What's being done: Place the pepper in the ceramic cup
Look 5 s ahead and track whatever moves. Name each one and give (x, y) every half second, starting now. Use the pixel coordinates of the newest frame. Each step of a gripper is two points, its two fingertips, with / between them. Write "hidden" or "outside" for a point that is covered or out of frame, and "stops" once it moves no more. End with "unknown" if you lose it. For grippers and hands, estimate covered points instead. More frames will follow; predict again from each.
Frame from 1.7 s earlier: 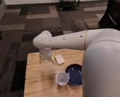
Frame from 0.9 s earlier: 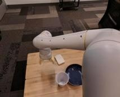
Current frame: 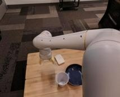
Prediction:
robot's right gripper: (42, 63)/(54, 62) (42, 63)/(54, 62) (42, 63)/(54, 62) (45, 62)/(57, 61) (51, 61)/(62, 61) (51, 61)/(62, 61) (51, 61)/(62, 61) (54, 60)/(65, 61) (60, 59)/(71, 61) (60, 59)/(71, 61) (61, 59)/(71, 60)

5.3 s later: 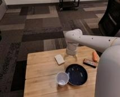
robot's right gripper: (66, 59)/(77, 60) (75, 57)/(86, 58) (76, 57)/(87, 58) (76, 57)/(87, 59) (80, 55)/(92, 57) (84, 56)/(95, 57) (85, 56)/(97, 58) (89, 57)/(100, 59) (90, 57)/(100, 58) (88, 56)/(99, 58) (89, 57)/(99, 59)

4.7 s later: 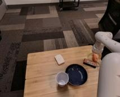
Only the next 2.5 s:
orange pepper: (95, 57) (95, 57) (95, 57) (93, 56) (90, 55) (85, 55)
robot's right gripper: (88, 57)/(99, 59) (89, 57)/(99, 59) (89, 57)/(98, 59) (91, 57)/(95, 57) (86, 56)/(90, 55) (81, 56)/(85, 55)

